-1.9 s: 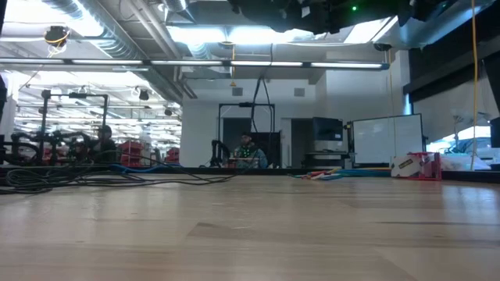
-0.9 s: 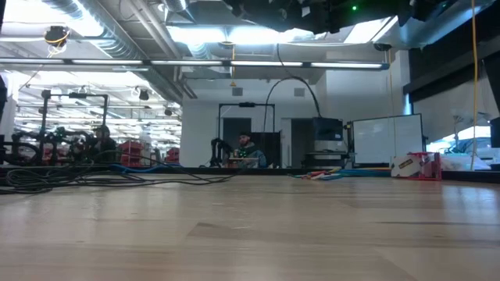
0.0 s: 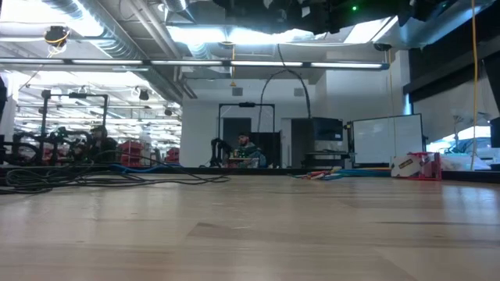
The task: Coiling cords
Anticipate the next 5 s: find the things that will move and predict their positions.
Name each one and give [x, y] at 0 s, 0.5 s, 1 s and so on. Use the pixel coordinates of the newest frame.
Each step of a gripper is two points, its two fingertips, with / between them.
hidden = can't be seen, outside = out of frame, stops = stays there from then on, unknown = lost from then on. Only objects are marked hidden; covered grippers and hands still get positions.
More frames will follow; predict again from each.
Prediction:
black spool: [284, 16] [284, 15] [284, 14] [288, 13] [291, 12] [297, 11] [302, 12] [295, 12] [295, 8] [290, 8] [285, 7]
black cord: [280, 121] [280, 123] [280, 125] [285, 123] [288, 121] [291, 120] [295, 123] [289, 134] [284, 133] [287, 130] [291, 128]
robot's left gripper: [273, 35]/[278, 34] [281, 40]/[284, 36] [284, 50]/[285, 50] [312, 68]/[312, 68] [310, 40]/[310, 40] [316, 23]/[316, 23] [312, 65]/[312, 65] [294, 89]/[294, 89] [283, 83]/[283, 83] [271, 80]/[272, 82] [261, 95]/[263, 96]
robot's right gripper: [292, 27]/[293, 27] [292, 27]/[293, 27] [292, 26]/[293, 26] [291, 25]/[291, 25] [288, 22]/[288, 22] [287, 21]/[287, 21] [286, 15]/[286, 15] [286, 21]/[286, 21] [290, 17]/[290, 17] [293, 11]/[293, 11] [292, 17]/[292, 17]

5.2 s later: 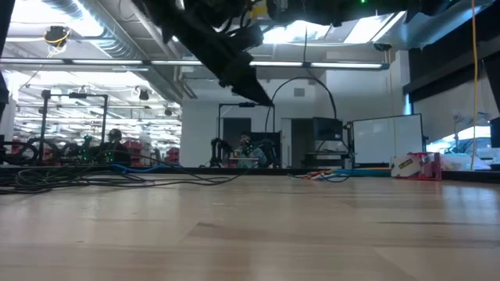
black spool: [283, 7] [283, 7] [283, 7] [283, 7] [283, 8] [285, 11] [287, 15] [291, 22] stops
black cord: [292, 126] [291, 126] [291, 126] [291, 126] [289, 128] [273, 134] [242, 137] [211, 137] [161, 128] [141, 112] [141, 108]
robot's left gripper: [267, 103]/[270, 105] [264, 104]/[265, 106] [284, 97]/[287, 100] [286, 80]/[289, 84] [288, 93]/[289, 95] [244, 142]/[244, 142] [193, 171]/[193, 171] [152, 177]/[152, 177] [122, 94]/[122, 94] [66, 79]/[66, 79] [49, 79]/[49, 79]
robot's right gripper: [292, 17]/[292, 17] [292, 18]/[292, 18] [292, 18]/[292, 18] [292, 19]/[292, 19] [292, 19]/[292, 19] [295, 23]/[295, 23] [296, 25]/[296, 25] [300, 29]/[300, 29] [302, 32]/[302, 32] stops

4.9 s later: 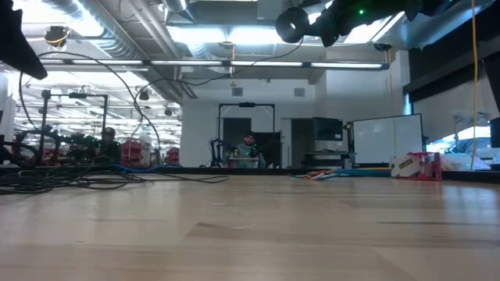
black spool: [292, 25] [292, 25] [291, 23] [285, 16] [282, 10] [280, 12] [271, 34] [272, 35] [273, 30] [273, 9] [271, 14]
black cord: [134, 104] [169, 127] [223, 155] [225, 155] [226, 155] [226, 155] [227, 158] [227, 158] [225, 157] [218, 152] [199, 143]
robot's left gripper: [47, 75]/[48, 75] [60, 86]/[67, 85] [129, 38]/[135, 30] [234, 32]/[239, 35] [244, 14]/[247, 17] outside [268, 16]/[267, 19] [262, 11]/[262, 14] [242, 26]/[244, 25] [250, 32]/[256, 33] [251, 39]/[256, 41]
robot's right gripper: [303, 33]/[303, 33] [303, 33]/[303, 33] [300, 31]/[300, 31] [291, 24]/[291, 24] [290, 21]/[290, 21] [288, 24]/[288, 24] [281, 43]/[281, 43] [280, 42]/[280, 42] [284, 42]/[284, 42] [283, 19]/[283, 19] [279, 27]/[280, 27]

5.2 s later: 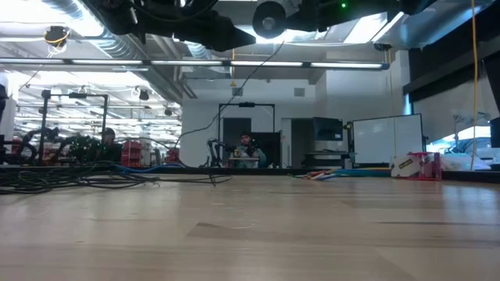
black spool: [270, 20] [269, 39] [279, 128] [288, 164] [290, 164] [291, 164] [291, 164] [290, 157] [288, 123] [289, 87] [285, 82]
black cord: [191, 141] [207, 150] [213, 170] [215, 178] [216, 178] [216, 178] [216, 178] [215, 177] [216, 173] [219, 164] [219, 162]
robot's left gripper: [251, 39]/[256, 41] [251, 38]/[256, 41] [251, 39]/[256, 41] [246, 51]/[252, 52] [238, 104]/[244, 104] [243, 104]/[249, 105] [242, 106]/[248, 107] [242, 107]/[248, 109] [243, 97]/[248, 99] [250, 94]/[253, 95] [265, 103]/[270, 105]
robot's right gripper: [279, 26]/[280, 26] [279, 27]/[279, 27] [279, 32]/[279, 32] [287, 69]/[290, 68] [300, 139]/[300, 135] [295, 145]/[293, 141] [298, 160]/[295, 157] [298, 160]/[297, 160] [296, 115]/[296, 115] [296, 87]/[296, 87] [292, 82]/[292, 82]

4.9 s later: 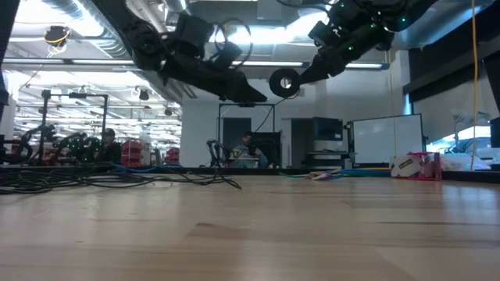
black spool: [285, 83] [284, 81] [286, 86] [281, 81] [273, 74] [266, 65] [259, 44] [259, 11] [269, 7] stops
black cord: [219, 162] [219, 162] [208, 153] [206, 152] [208, 152] [210, 151] [219, 147] [222, 144] [219, 140] stops
robot's left gripper: [261, 99]/[266, 101] [259, 114]/[264, 117] [256, 92]/[257, 92] [266, 65]/[266, 65] [271, 60]/[271, 60] [282, 48]/[282, 48] [285, 77]/[285, 77] [274, 95]/[274, 95] [267, 103]/[267, 103] [262, 70]/[262, 71] [269, 62]/[268, 63]
robot's right gripper: [293, 83]/[293, 83] [292, 82]/[292, 82] [297, 89]/[297, 89] [288, 100]/[288, 100] [285, 93]/[285, 93] [278, 78]/[277, 78] [270, 60]/[269, 60] [272, 27]/[272, 27] [277, 21]/[276, 20] stops

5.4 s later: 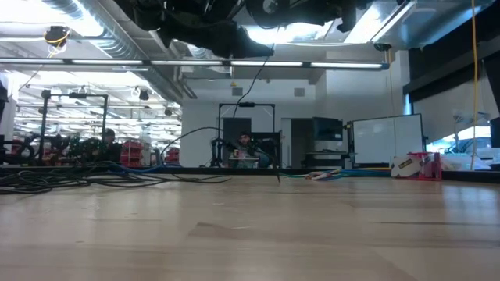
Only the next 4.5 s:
black spool: [269, 6] [267, 1] [275, 29] [276, 52] [269, 68] [266, 75] [267, 77] stops
black cord: [218, 137] [222, 141] [218, 142] [218, 141] [231, 159] [238, 172] [238, 172] [238, 172] [237, 171] [219, 150]
robot's left gripper: [273, 53]/[273, 53] [281, 71]/[281, 71] [247, 86]/[247, 86] [251, 46]/[251, 46] [264, 13]/[264, 13] [233, 77]/[233, 78] [236, 150]/[240, 151] [248, 164]/[252, 166] [248, 166]/[249, 167] [222, 118]/[222, 118]
robot's right gripper: [276, 19]/[276, 19] [273, 12]/[273, 11] [284, 45]/[284, 45] [288, 64]/[288, 63] [279, 83]/[278, 83] [279, 85]/[278, 85] stops

